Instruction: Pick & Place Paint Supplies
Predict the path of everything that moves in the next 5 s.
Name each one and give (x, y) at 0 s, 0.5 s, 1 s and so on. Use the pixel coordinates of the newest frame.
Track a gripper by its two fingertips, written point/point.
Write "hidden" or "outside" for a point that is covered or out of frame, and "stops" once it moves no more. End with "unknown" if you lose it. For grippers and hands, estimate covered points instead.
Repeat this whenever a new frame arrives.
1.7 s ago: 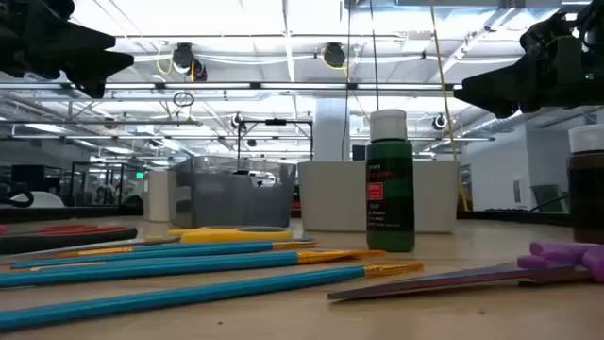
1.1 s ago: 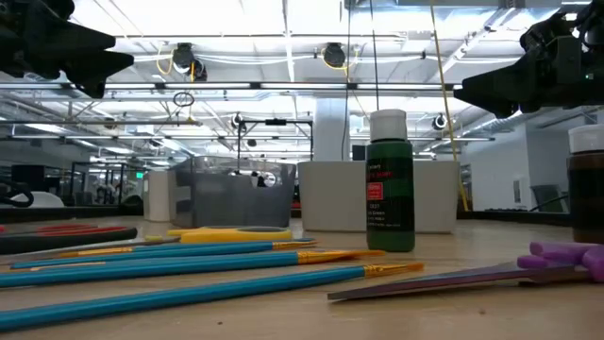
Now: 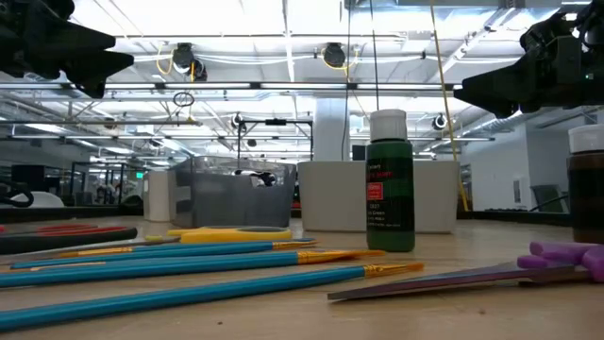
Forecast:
robot's right gripper: (462, 120)/(455, 125) (462, 120)/(455, 125) (462, 119)/(455, 125) (462, 120)/(455, 125) (461, 114)/(455, 120) (478, 33)/(464, 59) (466, 69)/(456, 92) (464, 85)/(455, 102) (489, 47)/(465, 73) outside (527, 29)/(504, 43)

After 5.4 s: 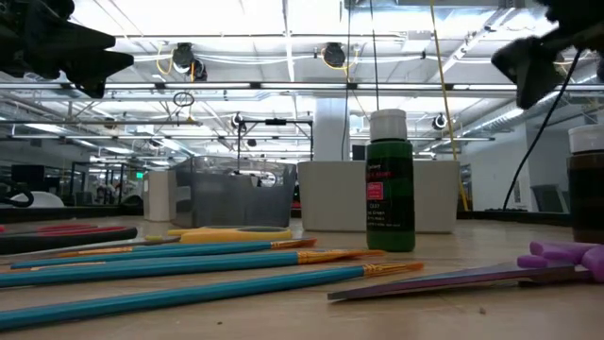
brown paint bottle: (594, 191) (594, 191) (591, 191) (594, 132) (598, 72) (531, 55) (448, 48) (397, 43) hidden hidden hidden
robot's right gripper: (602, 118)/(524, 137) outside/(547, 171) (593, 165)/(561, 168) (557, 121)/(537, 130) (594, 44)/(560, 64) outside (416, 14)/(415, 20) (410, 5)/(405, 17) outside outside outside

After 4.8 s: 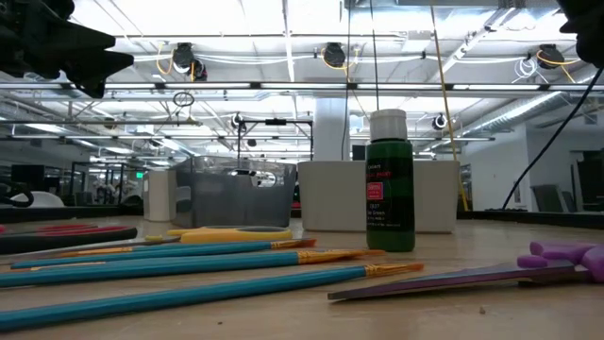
brown paint bottle: hidden hidden hidden (382, 98) (412, 151) hidden hidden hidden hidden hidden hidden
robot's right gripper: outside outside outside (395, 103)/(394, 105) (415, 151)/(413, 151) (414, 177)/(412, 176) (416, 177)/(412, 175) (426, 128)/(423, 132) (468, 48)/(450, 72) outside outside

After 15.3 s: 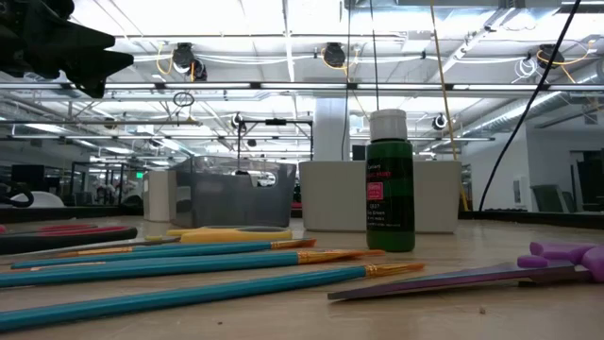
brown paint bottle: hidden hidden hidden hidden hidden hidden (415, 50) (425, 131) (437, 161) (442, 177) (442, 180)
dark blue paint bottle: hidden hidden hidden hidden hidden hidden (415, 50) (425, 131) (437, 161) (442, 177) (442, 180)
robot's right gripper: outside outside outside outside outside outside (413, 45)/(404, 49) (427, 118)/(421, 120) (437, 152)/(431, 153) (446, 170)/(439, 170) (453, 176)/(440, 176)

